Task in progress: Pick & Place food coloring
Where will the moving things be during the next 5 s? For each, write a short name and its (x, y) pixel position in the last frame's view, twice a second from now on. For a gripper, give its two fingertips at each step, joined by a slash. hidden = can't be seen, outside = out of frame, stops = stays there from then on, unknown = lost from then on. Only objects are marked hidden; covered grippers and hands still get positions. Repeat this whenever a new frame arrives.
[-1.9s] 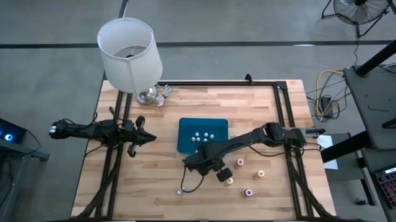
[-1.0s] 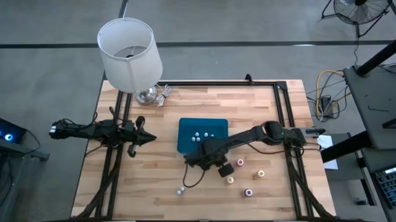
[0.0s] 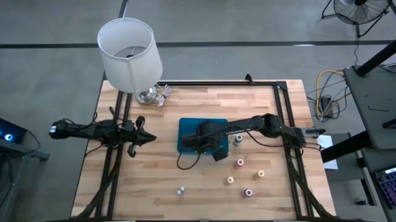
white-capped food coloring bottle: hidden hidden hidden hidden hidden hidden hidden (189, 164) (187, 163) (184, 161) (182, 160)
robot's left gripper: (155, 139)/(155, 139) (155, 139)/(155, 139) (155, 139)/(155, 139) (155, 139)/(155, 139) (155, 139)/(155, 139) (155, 139)/(155, 139) (155, 139)/(155, 139) (155, 139)/(155, 139) (147, 130)/(147, 130) (146, 123)/(146, 123) (142, 124)/(142, 124)
robot's right gripper: (215, 141)/(215, 140) (225, 139)/(224, 138) (227, 138)/(227, 136) (223, 137)/(222, 136) (212, 145)/(211, 144) (201, 168)/(200, 167) (196, 167)/(195, 165) (194, 166)/(194, 164) (192, 164)/(192, 163) (188, 162)/(188, 160) (186, 162)/(186, 160)

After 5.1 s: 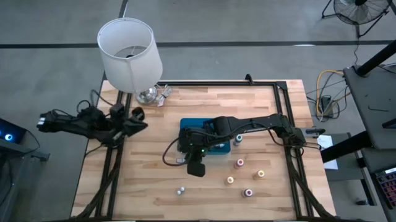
white-capped food coloring bottle: (181, 160) (183, 155) (185, 144) (183, 139) (184, 139) (184, 139) (184, 139) (184, 139) (185, 136) (183, 127) (179, 115)
robot's left gripper: (148, 126)/(148, 126) (165, 131)/(162, 136) (171, 131)/(167, 140) (179, 132)/(175, 142) (182, 133)/(179, 142) (182, 135)/(180, 140) (181, 135)/(181, 138) (181, 134)/(181, 137) (180, 134)/(179, 137) (178, 124)/(177, 127) (173, 112)/(172, 114)
robot's right gripper: (186, 162)/(186, 160) (187, 157)/(187, 155) (189, 145)/(190, 144) (189, 141)/(189, 140) (189, 141)/(189, 140) (189, 142)/(189, 140) (189, 141)/(190, 140) (189, 142)/(190, 139) (193, 140)/(194, 134) (194, 127)/(195, 120) (191, 125)/(191, 116)

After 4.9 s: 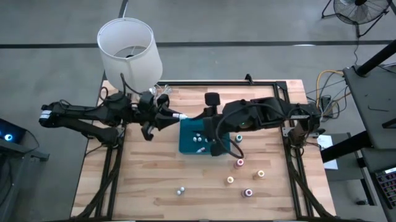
robot's right gripper: (192, 129)/(191, 121) (190, 121)/(189, 113) (188, 118)/(187, 110) (187, 120)/(186, 112) (185, 118)/(184, 110) stops

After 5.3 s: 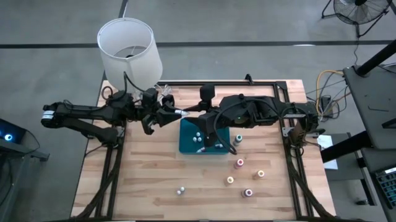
white-capped food coloring bottle: (181, 113) (181, 113) (186, 115) (191, 116) hidden hidden hidden hidden hidden hidden hidden
robot's left gripper: (175, 108)/(173, 110) (175, 108)/(173, 110) (175, 106)/(172, 110) (170, 111)/(167, 117) (157, 107)/(155, 114) (160, 111)/(158, 117) stops
robot's right gripper: (185, 117)/(184, 111) (185, 115)/(184, 113) (184, 115)/(184, 113) (192, 116)/(192, 114) (206, 123)/(206, 122) (216, 135)/(216, 133) (219, 140)/(219, 139) (218, 140)/(219, 139) (219, 140)/(220, 139) (221, 139)/(221, 138) (221, 136)/(221, 135)

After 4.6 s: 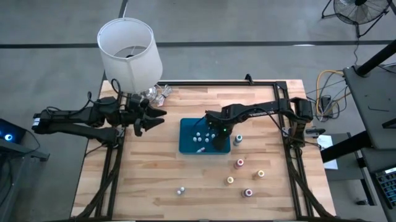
robot's left gripper: (161, 110)/(159, 117) (161, 111)/(159, 117) (161, 111)/(159, 117) (161, 110)/(160, 116) (161, 110)/(160, 116) (161, 110)/(160, 116) (161, 110)/(160, 116) (162, 116)/(160, 121) (157, 118)/(157, 118) (149, 115)/(149, 115) (151, 118)/(151, 118)
robot's right gripper: (221, 138)/(221, 137) (221, 136)/(221, 134) (221, 136)/(221, 134) (222, 137)/(222, 135) (223, 138)/(222, 134) (223, 137)/(223, 133) (213, 141)/(212, 135) (193, 165)/(192, 159) (193, 182)/(191, 175) (189, 188)/(185, 179) (191, 193)/(185, 185)

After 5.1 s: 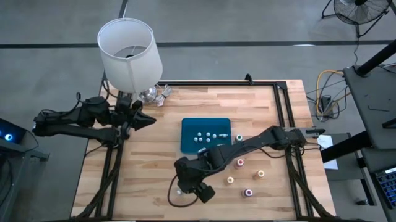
white-capped food coloring bottle: hidden hidden hidden hidden hidden hidden hidden hidden hidden (187, 149) (195, 144)
robot's right gripper: (189, 192)/(183, 184) (189, 192)/(183, 185) (184, 194)/(179, 187) (184, 192)/(179, 185) (183, 195)/(178, 188) (183, 195)/(178, 188) (183, 194)/(178, 187) (183, 191)/(182, 189) (185, 188)/(184, 186) (184, 162)/(183, 160) (193, 146)/(193, 145)

